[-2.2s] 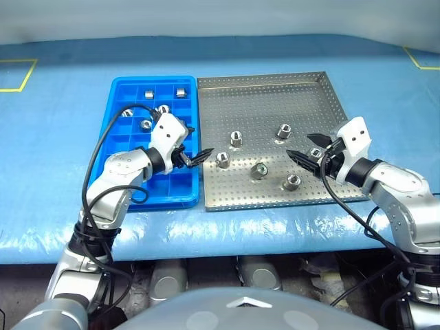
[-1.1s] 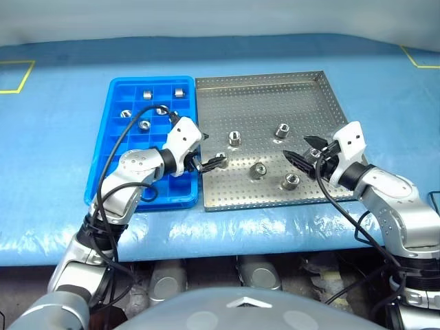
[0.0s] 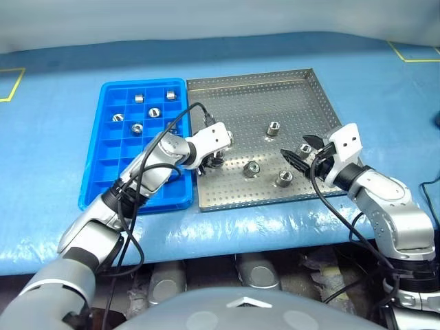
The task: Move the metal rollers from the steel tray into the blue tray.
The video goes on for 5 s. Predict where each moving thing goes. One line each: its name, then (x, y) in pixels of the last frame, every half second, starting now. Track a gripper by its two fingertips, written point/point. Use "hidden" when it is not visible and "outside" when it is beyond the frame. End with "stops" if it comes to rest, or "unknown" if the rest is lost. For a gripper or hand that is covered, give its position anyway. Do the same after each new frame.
metal roller: (218, 157) (219, 155) (221, 155) (224, 157) (224, 151) (199, 142) (168, 148) hidden hidden hidden hidden
metal roller: (228, 138) (228, 138) (230, 138) (235, 138) (236, 138) hidden (241, 140) (238, 138) (235, 136) (225, 135) (216, 134)
metal roller: (252, 168) (252, 168) (252, 168) hidden hidden hidden hidden hidden hidden (199, 168) (191, 170)
metal roller: (274, 129) (274, 129) (276, 129) (282, 131) (283, 131) (286, 132) (291, 135) (286, 133) (280, 131) (268, 127) (259, 125)
metal roller: (284, 179) (284, 179) (286, 180) hidden hidden (293, 185) (299, 187) (295, 186) (291, 185) (280, 180) (273, 177)
metal roller: (303, 151) hidden hidden (312, 155) (313, 156) (315, 158) (320, 161) (315, 158) (310, 154) (298, 149) (289, 146)
left gripper: (224, 162)/(221, 149) (208, 149)/(205, 143) (190, 138)/(187, 133) (183, 133)/(181, 130) (174, 129)/(172, 126) (143, 135)/(140, 131) (118, 141)/(115, 138) (160, 127)/(157, 124) (202, 114)/(199, 110) (240, 108)/(236, 105) (224, 123)/(218, 115)
right gripper: (280, 150)/(302, 136) (264, 141)/(285, 127) (239, 138)/(259, 124) (219, 156)/(236, 142) (217, 156)/(233, 143) (193, 149)/(208, 135) (164, 157)/(177, 142) (207, 144)/(227, 129) (251, 132)/(278, 117) (287, 122)/(321, 109) (287, 125)/(320, 114)

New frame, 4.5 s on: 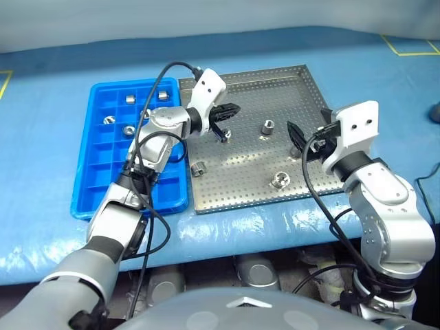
metal roller: hidden hidden hidden hidden (137, 149) (137, 149) hidden hidden (141, 148) (143, 148) (155, 144)
metal roller: (225, 135) (216, 134) (211, 133) (212, 131) (213, 129) (215, 127) (217, 128) (218, 128) (214, 128) (192, 121) (149, 118)
metal roller: (199, 168) (191, 170) (187, 170) (188, 170) (189, 170) (190, 170) (192, 169) (192, 169) (193, 169) (194, 169) (204, 167)
metal roller: (268, 127) (259, 125) (254, 124) (256, 124) (257, 124) (258, 124) (259, 125) (261, 125) (261, 125) (263, 126) (275, 129)
metal roller: (280, 180) (273, 177) (269, 175) (270, 175) (272, 176) (272, 176) (273, 176) (274, 177) (274, 177) hidden hidden
metal roller: (298, 149) (289, 146) (285, 145) (287, 145) (289, 146) (290, 146) (291, 146) (292, 146) (292, 146) hidden hidden
left gripper: (240, 108)/(236, 105) (224, 123)/(218, 115) (215, 132)/(209, 122) (217, 133)/(211, 125) (219, 134)/(214, 128) (218, 132)/(214, 128) (220, 131)/(211, 123) (227, 134)/(212, 119) (224, 133)/(214, 123) (202, 126)/(192, 115) (158, 122)/(148, 113)
right gripper: (287, 122)/(321, 109) (287, 125)/(320, 114) (284, 127)/(318, 117) (280, 128)/(313, 117) (277, 128)/(309, 117) (273, 128)/(305, 117) (270, 129)/(301, 117) (269, 130)/(300, 117) (263, 135)/(293, 121) (240, 157)/(262, 138) (221, 171)/(239, 147)

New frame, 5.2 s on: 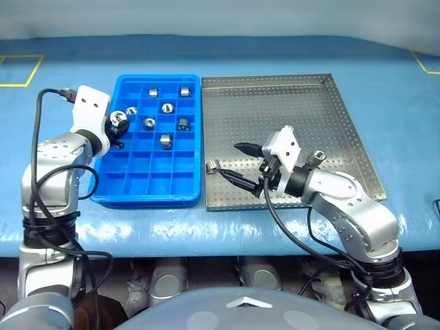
metal roller: (166, 141) (168, 140) (170, 140) hidden hidden hidden (141, 148) hidden (173, 139) (172, 139) hidden
metal roller: (118, 119) (122, 129) hidden hidden hidden hidden hidden hidden (130, 138) (130, 138) (126, 141)
metal roller: (212, 166) (214, 166) (217, 166) (206, 167) (196, 168) (192, 159) (192, 135) (162, 136) (122, 168) (118, 183) (119, 188)
metal roller: (287, 132) hidden hidden hidden (263, 126) (261, 125) (261, 125) (271, 128) (289, 134) (294, 135) hidden
metal roller: hidden (294, 188) (298, 188) (288, 183) (279, 177) (274, 176) (275, 177) hidden hidden hidden (297, 187)
metal roller: (316, 158) (319, 159) (322, 161) hidden hidden hidden hidden (302, 151) (319, 160) (324, 162) hidden
left gripper: (129, 123)/(118, 115) (131, 133)/(121, 125) (186, 113)/(159, 100) (192, 141)/(176, 127) (199, 169)/(192, 154) (197, 165)/(195, 152) (200, 140)/(195, 126) (170, 142)/(161, 127) (132, 170)/(121, 159) (141, 171)/(123, 158) (229, 143)/(213, 127)
right gripper: (217, 170)/(234, 145) (221, 159)/(240, 137) (230, 151)/(251, 130) (235, 155)/(257, 134) (241, 158)/(263, 138) (242, 156)/(265, 137) (236, 154)/(259, 133) (207, 155)/(228, 129) (205, 158)/(223, 133) (215, 157)/(233, 133) (257, 146)/(282, 126)

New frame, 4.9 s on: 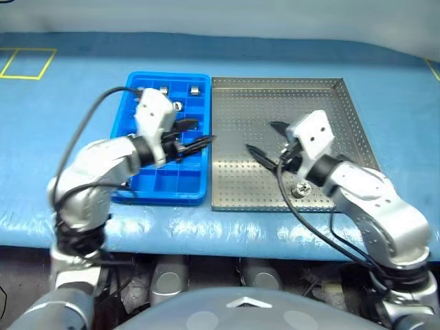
metal roller: hidden (146, 147) (128, 156) (126, 157) (137, 152) (156, 145) (170, 139) hidden (166, 141) (164, 141) (161, 143)
metal roller: (131, 138) (102, 153) (81, 167) (79, 168) hidden hidden hidden (126, 140) (122, 142) (120, 142) (118, 144)
metal roller: (124, 184) (99, 202) (83, 218) (81, 220) (91, 211) (106, 197) (119, 186) hidden hidden hidden (112, 192)
metal roller: hidden (266, 126) (245, 123) (243, 122) (256, 125) (276, 131) (292, 135) (290, 135) (287, 131) (286, 131) (252, 117)
metal roller: (302, 189) (278, 178) (263, 171) (257, 167) (226, 162) (177, 156) (137, 156) hidden hidden hidden hidden
metal roller: hidden (298, 148) (278, 141) (275, 141) (287, 146) (306, 155) (322, 162) hidden hidden hidden hidden
left gripper: (215, 138)/(198, 122) (282, 167)/(274, 147) (273, 180)/(266, 163) (267, 176)/(261, 161) (236, 169)/(229, 156) (188, 162)/(178, 151) (150, 159)/(136, 149) (199, 153)/(180, 130) (231, 176)/(217, 146) (235, 178)/(220, 148) (197, 155)/(179, 129)
right gripper: (246, 144)/(269, 123) (298, 151)/(332, 136) (302, 151)/(337, 137) (294, 149)/(328, 135) (270, 158)/(298, 140) (236, 175)/(254, 151) (208, 188)/(219, 160) (240, 154)/(260, 139) (267, 128)/(288, 118) (275, 133)/(291, 122) (238, 120)/(258, 109)

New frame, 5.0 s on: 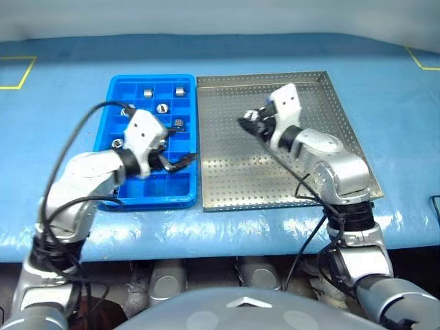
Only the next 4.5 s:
metal roller: (161, 143) (166, 140) (167, 140) hidden hidden hidden (155, 143) (161, 142) (166, 140) (170, 140)
metal roller: (118, 144) (124, 141) (124, 140) (124, 144) hidden hidden hidden hidden hidden (126, 143)
metal roller: (252, 117) (184, 159) (190, 153) hidden hidden hidden (177, 167) (182, 166) (187, 165) (190, 164)
metal roller: hidden (143, 162) (144, 162) hidden hidden hidden (131, 167) hidden hidden hidden
metal roller: hidden (318, 159) (320, 161) hidden hidden hidden (219, 141) (198, 159) (177, 177) (165, 188)
left gripper: (197, 155)/(179, 129) (148, 144)/(121, 123) (157, 148)/(131, 129) (224, 158)/(204, 135) (210, 157)/(191, 132) (196, 155)/(178, 129) (173, 148)/(151, 123) (182, 148)/(160, 124) (191, 148)/(169, 125) (211, 146)/(191, 124)
right gripper: (238, 120)/(258, 109) (171, 166)/(188, 150) (179, 158)/(193, 142) (247, 140)/(267, 128) (242, 137)/(263, 125) (237, 134)/(258, 122) (205, 142)/(224, 128) (209, 138)/(229, 123) (212, 134)/(234, 119) (238, 131)/(262, 118)

